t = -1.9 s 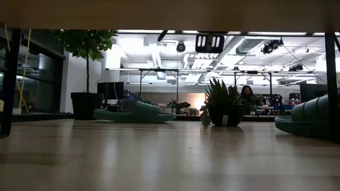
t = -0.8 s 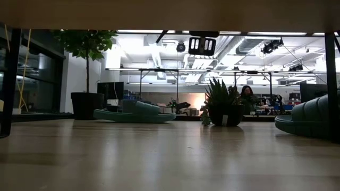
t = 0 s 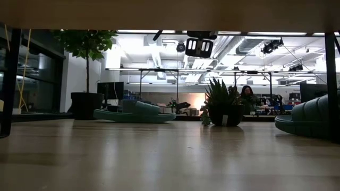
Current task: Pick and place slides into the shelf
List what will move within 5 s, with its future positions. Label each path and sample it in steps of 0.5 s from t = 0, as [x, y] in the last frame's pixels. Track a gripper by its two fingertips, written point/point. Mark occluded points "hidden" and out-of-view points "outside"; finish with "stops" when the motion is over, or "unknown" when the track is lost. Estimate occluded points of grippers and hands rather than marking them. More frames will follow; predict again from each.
black robot gripper: outside outside outside outside outside [301, 49]/[309, 56] [299, 73]/[312, 77] [290, 90]/[307, 91] [288, 103]/[305, 104] [289, 111]/[307, 113] [290, 114]/[308, 114]

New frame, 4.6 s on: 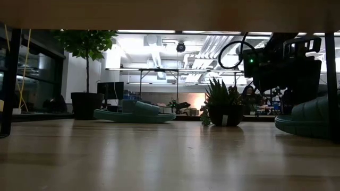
green slide sandal: [313, 117] [313, 117] [314, 117] [315, 116] [313, 110] [293, 91] [264, 66] [226, 31] hidden hidden hidden
black robot gripper: [289, 113]/[307, 114] [290, 115]/[308, 114] [292, 114]/[306, 113] [294, 112]/[305, 111] [290, 101]/[302, 100] outside outside outside outside outside outside

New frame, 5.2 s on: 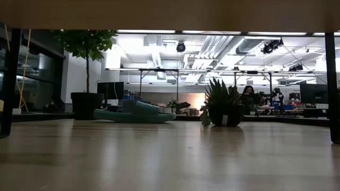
wooden shelf with black legs: [173, 18] [173, 18] [173, 18] [173, 18] [173, 18] [173, 18] [174, 18] [177, 17] [180, 16] stops

